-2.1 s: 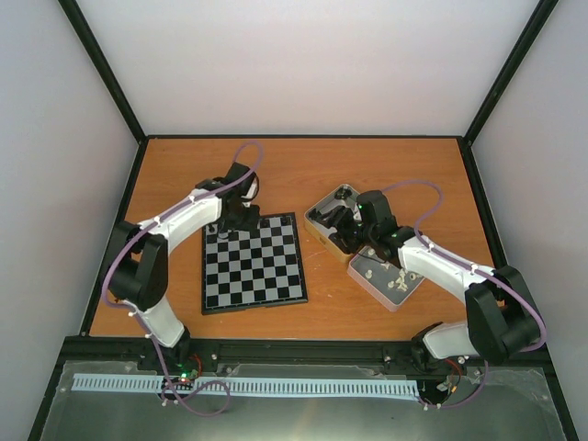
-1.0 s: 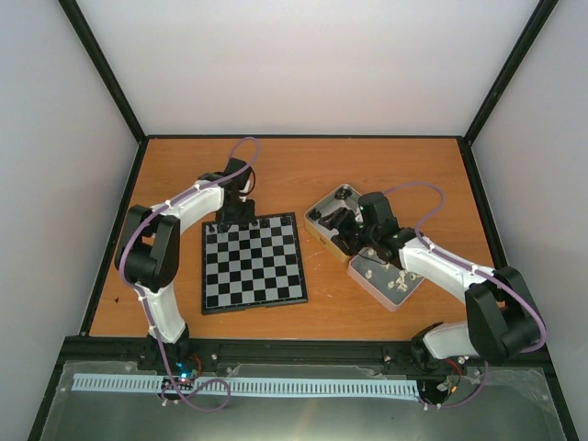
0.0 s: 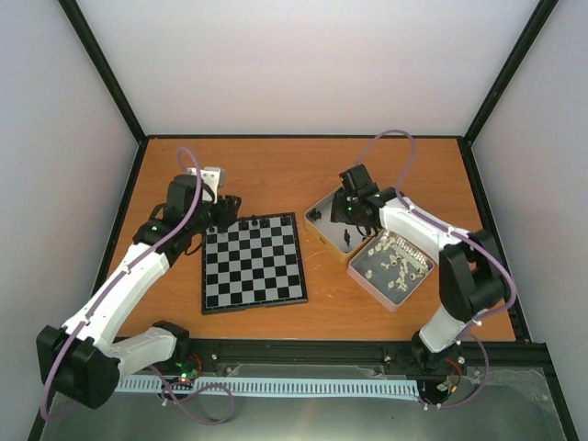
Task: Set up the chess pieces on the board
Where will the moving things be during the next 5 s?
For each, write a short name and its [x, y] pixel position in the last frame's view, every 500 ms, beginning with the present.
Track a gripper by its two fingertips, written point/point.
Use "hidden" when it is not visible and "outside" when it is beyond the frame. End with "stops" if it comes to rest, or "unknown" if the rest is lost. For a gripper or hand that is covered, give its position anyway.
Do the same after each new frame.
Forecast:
black pawn: [346, 236] [346, 236] [346, 236] [347, 236] [349, 235] [336, 221] [315, 210] [295, 217] [291, 218] stops
left gripper: [240, 198]/[237, 208] [242, 195]/[239, 205] [245, 196]/[240, 206] [245, 197]/[241, 207] [245, 198]/[241, 208] [262, 206]/[257, 216] [284, 217]/[279, 227] [293, 221]/[290, 231] [293, 218]/[292, 227] stops
right gripper: [334, 219]/[345, 220] [338, 228]/[350, 228] [341, 233]/[351, 232] [343, 233]/[350, 233] [346, 232]/[351, 232] [334, 218]/[338, 220] [314, 205]/[318, 211] [295, 213]/[298, 218] [291, 215]/[295, 219] [291, 214]/[295, 219] [294, 214]/[300, 222]

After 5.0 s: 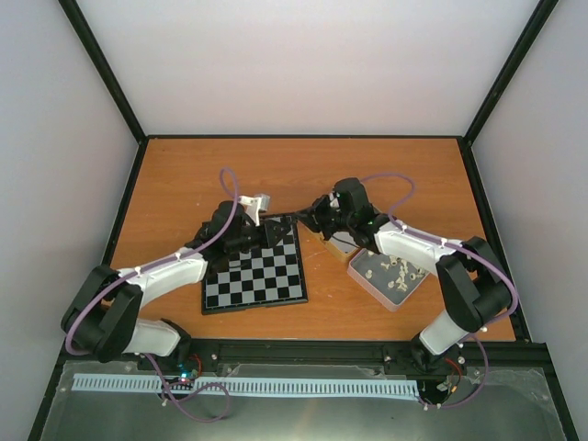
black pawn: [290, 220] hidden hidden hidden hidden hidden hidden hidden hidden hidden [268, 209]
left gripper: [290, 219]/[289, 224] [245, 233]/[248, 235] [214, 240]/[221, 240] [211, 238]/[217, 238] [210, 237]/[217, 237] [210, 238]/[217, 238] [210, 238]/[217, 238] [212, 243]/[219, 243] [216, 245]/[223, 245] [237, 235]/[241, 239] [262, 223]/[263, 231]
right gripper: [294, 214]/[300, 222] [318, 210]/[322, 220] [335, 207]/[336, 220] [337, 206]/[338, 220] [338, 205]/[339, 220] [338, 205]/[339, 220] [338, 205]/[339, 220] [337, 206]/[337, 221] [308, 210]/[312, 228] [288, 208]/[292, 220] [270, 203]/[274, 210]

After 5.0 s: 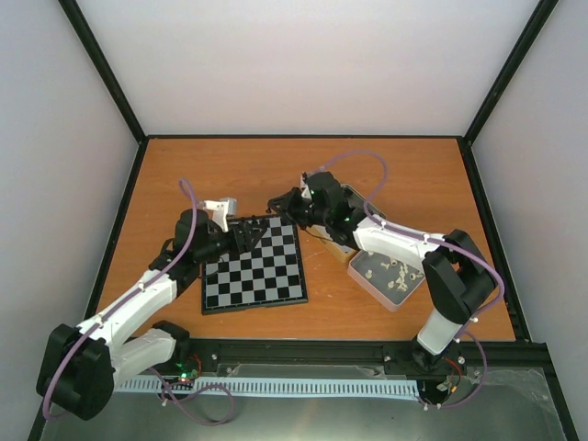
black pawn: [268, 209] [281, 209] [287, 222] [285, 228] stops
left gripper: [264, 221]/[265, 231] [244, 218]/[240, 237] [230, 218]/[225, 240] [230, 221]/[226, 242] [230, 221]/[226, 242] [231, 222]/[226, 243] [228, 226]/[226, 242] [224, 232]/[227, 241] [220, 239]/[227, 240] stops
right gripper: [268, 203]/[272, 209] [279, 204]/[283, 211] [286, 218]/[290, 224] [283, 224]/[287, 229] [282, 226]/[286, 231] [283, 228]/[287, 235] [286, 228]/[291, 237] [291, 226]/[296, 236] [295, 224]/[302, 235] stops

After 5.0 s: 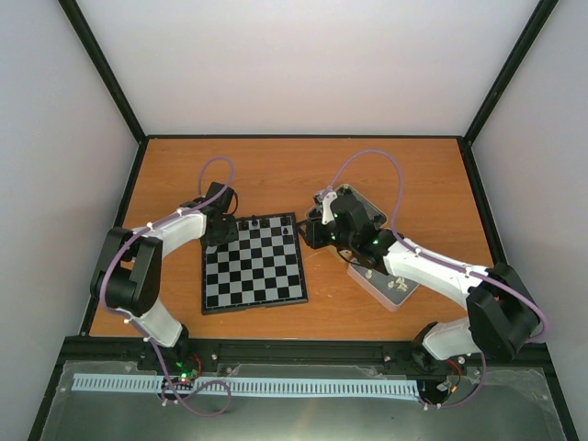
black pawn: hidden hidden hidden [239, 230] [239, 228] [240, 227] [241, 226] [264, 233] [273, 236] [276, 232] [277, 231]
left gripper: [220, 241]/[226, 240] [223, 243]/[229, 241] [230, 224]/[228, 229] [240, 226]/[238, 232] [241, 224]/[237, 232] [242, 221]/[237, 231] [238, 219]/[234, 238] [216, 211]/[215, 227] [223, 215]/[224, 230] stops
right gripper: [296, 224]/[303, 235] [293, 227]/[300, 238] [255, 256]/[264, 267] [239, 236]/[248, 249] [238, 231]/[244, 240] [238, 227]/[242, 232] [239, 225]/[242, 231] [262, 230]/[267, 237] [270, 236]/[277, 235] [272, 233]/[280, 232] [273, 232]/[280, 231]

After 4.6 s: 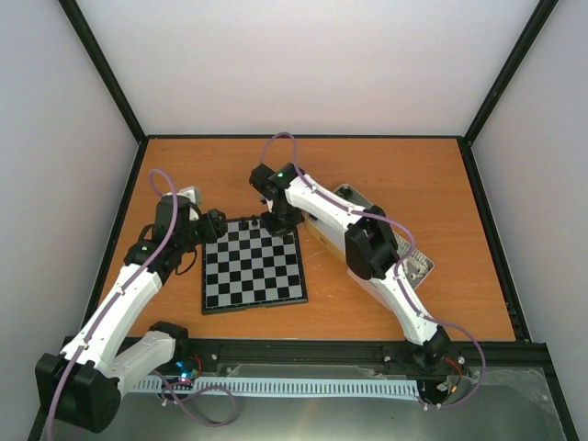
small black chess piece: hidden hidden hidden hidden hidden [367, 229] [367, 229] [365, 231] [356, 237] [347, 238] [348, 237]
right gripper: [273, 232]/[280, 232] [273, 232]/[280, 231] [273, 232]/[280, 231] [272, 231]/[280, 230] [271, 227]/[281, 225] [294, 207]/[306, 206] [319, 205]/[329, 206] [312, 212]/[321, 214] [310, 215]/[320, 218] [311, 210]/[321, 215] [311, 210]/[321, 214]

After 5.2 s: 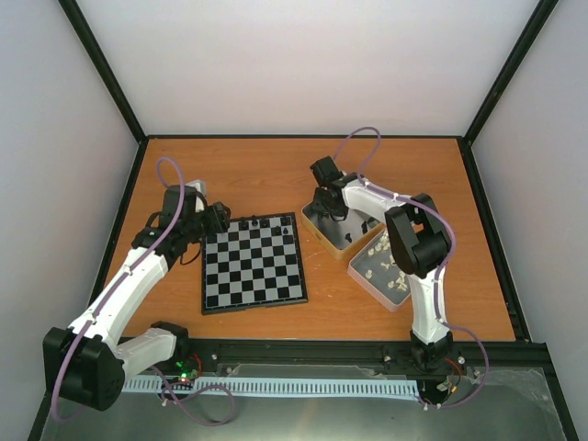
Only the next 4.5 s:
black pawn: [313, 211] [315, 211] hidden [320, 214] [325, 216] [322, 216] [312, 217] [301, 218] [295, 221] [292, 221]
left gripper: [229, 209]/[228, 224] [229, 209]/[228, 224] [229, 209]/[228, 224] [229, 209]/[228, 224] [236, 209]/[233, 223] [266, 214]/[262, 226] [296, 226]/[291, 236] [300, 224]/[295, 233] [298, 221]/[294, 230] [295, 220]/[292, 228]
right gripper: [311, 209]/[321, 214] [314, 213]/[322, 217] [318, 215]/[325, 218] [317, 213]/[323, 216] [322, 215]/[327, 217] [320, 213]/[324, 218] [311, 213]/[314, 219] [300, 215]/[304, 221] [294, 219]/[298, 224] [291, 219]/[295, 224]

